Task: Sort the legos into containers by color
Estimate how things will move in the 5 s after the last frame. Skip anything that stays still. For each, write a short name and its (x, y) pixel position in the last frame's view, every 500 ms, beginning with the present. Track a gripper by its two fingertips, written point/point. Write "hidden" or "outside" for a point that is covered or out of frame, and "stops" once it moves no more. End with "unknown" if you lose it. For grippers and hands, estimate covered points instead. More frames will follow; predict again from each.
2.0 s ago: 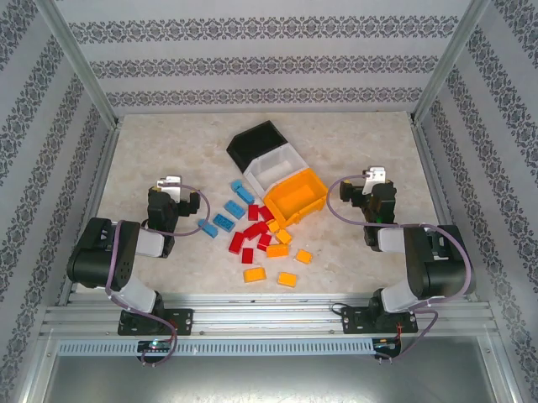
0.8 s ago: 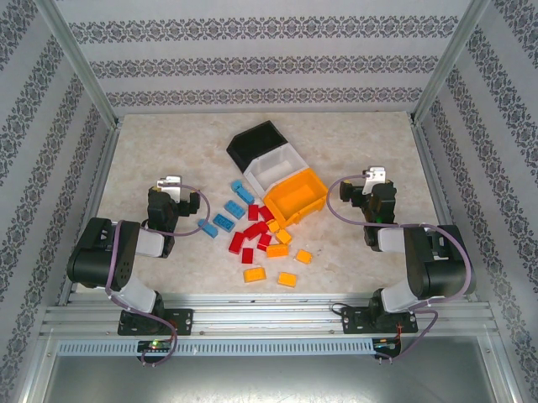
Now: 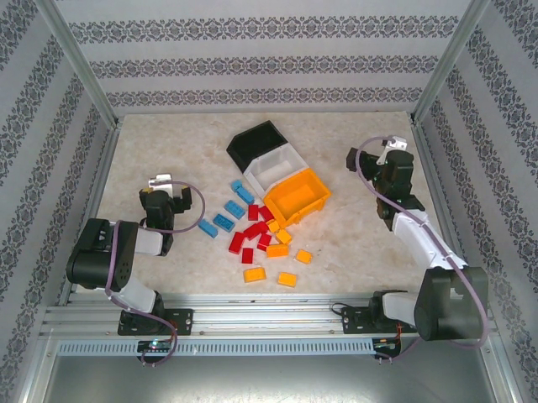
small orange lego brick: (303, 256) (303, 256) (303, 256) (303, 256) (303, 256) hidden hidden hidden hidden hidden (287, 205)
robot's left gripper: (152, 188)/(181, 186) (134, 161)/(165, 151) (182, 192)/(208, 184) (196, 217)/(218, 210) (196, 219)/(219, 213) (196, 219)/(219, 213) (196, 220)/(219, 214) (196, 220)/(219, 214) (203, 223)/(224, 219) (212, 226)/(233, 227) (215, 230)/(237, 233)
robot's right gripper: (355, 151)/(383, 159) (306, 204)/(332, 204) (299, 244)/(320, 243) (298, 250)/(314, 248) (290, 258)/(304, 254) (292, 262)/(307, 257) (298, 259)/(306, 256) (299, 242)/(302, 241) (295, 194)/(298, 194) (294, 196)/(301, 196) (289, 195)/(303, 194)

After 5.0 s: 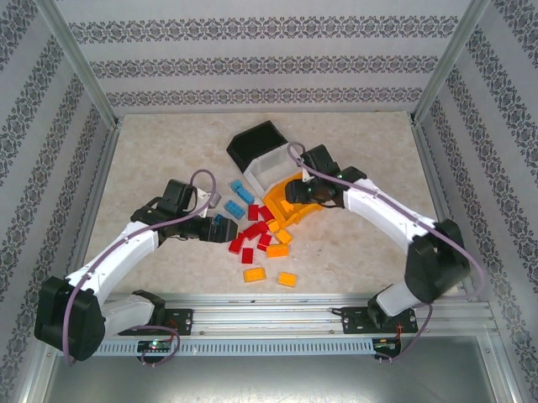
orange lego brick: (287, 279) (287, 279) (287, 279) (292, 276) hidden hidden (297, 202) (297, 203) stops
robot's left gripper: (215, 230)/(237, 233) (215, 235)/(238, 239) (213, 236)/(237, 240) (213, 237)/(237, 241) (213, 237)/(237, 241) (218, 240)/(241, 249) (219, 244)/(243, 256) (223, 244)/(242, 252) (232, 236)/(247, 241) (234, 238)/(242, 241) (250, 202)/(258, 205)
robot's right gripper: (290, 195)/(303, 194) (278, 270)/(294, 256) (279, 283)/(294, 265) (285, 276)/(294, 267) (288, 256)/(295, 251) (300, 193)/(309, 191) (290, 197)/(302, 196) (291, 192)/(308, 190) (292, 211)/(309, 209) (290, 223)/(306, 220) (290, 224)/(306, 222)

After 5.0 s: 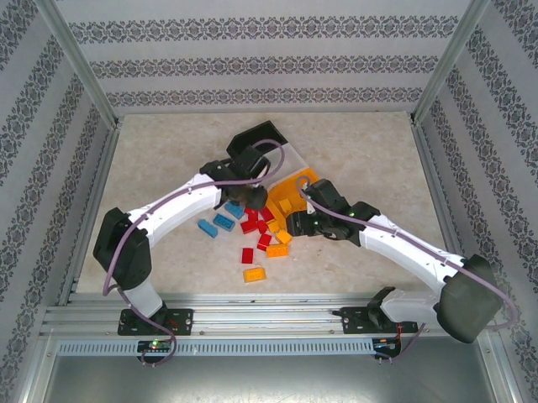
long orange lego brick: (277, 250) (277, 250) (277, 250) hidden hidden hidden hidden hidden (303, 194) stops
robot's left gripper: (251, 199)/(259, 202) (267, 169)/(274, 172) (262, 169)/(277, 175) (229, 184)/(249, 190) (214, 219)/(235, 224) (233, 242)/(253, 249) (240, 252)/(255, 257) (241, 252)/(249, 254) (249, 206)/(258, 209) (270, 163)/(278, 166) (270, 165)/(281, 171)
robot's right gripper: (290, 224)/(307, 222) (298, 236)/(314, 235) (283, 257)/(307, 252) (262, 259)/(288, 250) (265, 252)/(282, 247) (291, 221)/(309, 219) (303, 193)/(320, 194) (294, 192)/(312, 192) (292, 187)/(314, 187) (296, 231)/(320, 230) (283, 249)/(306, 243)

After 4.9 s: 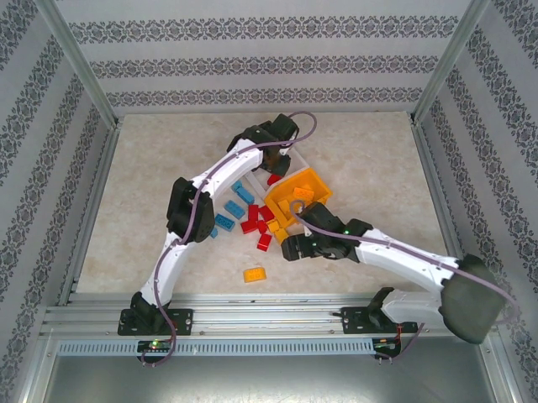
square orange lego brick: (282, 237) hidden hidden hidden hidden hidden (295, 199) stops
robot's left gripper: (271, 166)/(279, 169) (258, 170)/(274, 177) (230, 202)/(248, 207) (216, 220)/(236, 224) (196, 233)/(219, 233) (189, 237)/(216, 231) (189, 240)/(216, 232) (192, 235)/(212, 228) (192, 234)/(213, 227) (186, 229)/(209, 224) (185, 226)/(208, 221)
robot's right gripper: (287, 249)/(310, 244) (271, 244)/(293, 236) (275, 244)/(284, 241) (283, 237)/(291, 234) (295, 191)/(304, 191) (293, 188)/(302, 188) (290, 192)/(306, 190) (260, 252)/(282, 243) (249, 278)/(273, 264) (244, 282)/(268, 270) (250, 277)/(266, 269)

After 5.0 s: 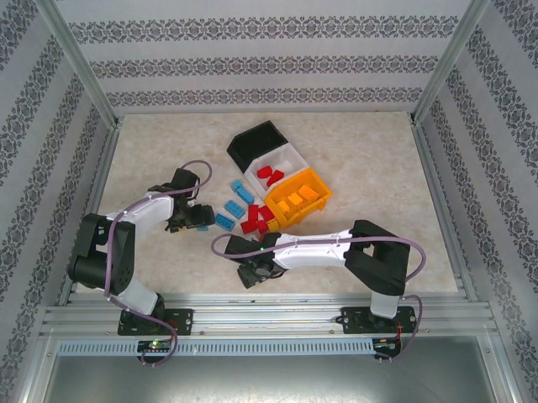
red lego brick: hidden hidden (264, 242) (264, 242) (264, 242) (264, 242) (265, 242) (270, 247) (273, 250) (273, 250) hidden
blue lego brick: (202, 222) (202, 222) (202, 222) (200, 222) (195, 222) hidden hidden (202, 183) (216, 167) (239, 147) (250, 142)
robot's left gripper: (185, 226)/(208, 222) (186, 224)/(209, 219) (186, 223)/(208, 220) (189, 225)/(206, 222) (192, 224)/(199, 223) (193, 209)/(201, 208) (192, 197)/(200, 196) (196, 193)/(203, 191) (212, 170)/(219, 167) (240, 145)/(246, 143) (246, 139)/(255, 136)
robot's right gripper: (250, 277)/(266, 269) (263, 240)/(280, 234) (290, 201)/(307, 199) (288, 198)/(308, 195) (271, 212)/(295, 206) (255, 237)/(280, 231) (254, 240)/(273, 236) (262, 241)/(275, 238) (269, 238)/(282, 236) (270, 247)/(293, 244) (258, 254)/(279, 249)

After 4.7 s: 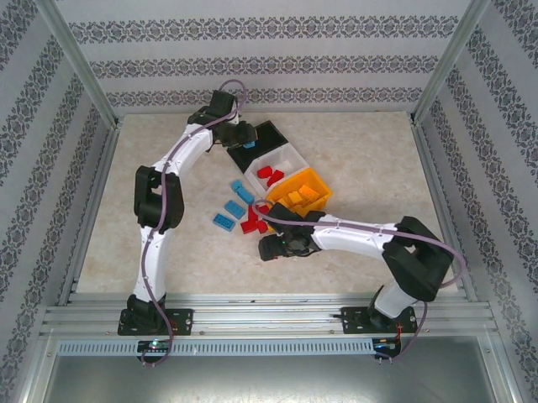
red lego brick: (273, 250) hidden hidden hidden hidden (277, 170) stops
red lego brick: (249, 227) (249, 227) (249, 227) (249, 227) (249, 227) (249, 227) (249, 231) (248, 247) (247, 264) (245, 267) (243, 261)
blue lego brick: (247, 140) (253, 143) (258, 146) (262, 149) stops
wide blue lego brick: (224, 222) (224, 222) (224, 222) (224, 222) (224, 222) (224, 222) (227, 221) (242, 216) (256, 211) (261, 209) (261, 209)
robot's left gripper: (246, 141)/(252, 138) (244, 143)/(256, 139) (220, 158)/(244, 154) (203, 218)/(230, 215) (209, 222)/(236, 223) (217, 222)/(234, 224) (215, 220)/(231, 221) (210, 215)/(225, 215) (232, 248)/(250, 252) (235, 268)/(248, 271) (240, 259)/(247, 259)
robot's right gripper: (266, 253)/(290, 249) (263, 254)/(277, 250) (271, 229)/(282, 227) (276, 170)/(286, 170) (275, 172)/(293, 172) (280, 199)/(299, 199) (258, 225)/(276, 221) (254, 226)/(270, 222) (269, 228)/(291, 225) (277, 236)/(298, 233) (290, 228)/(312, 227)

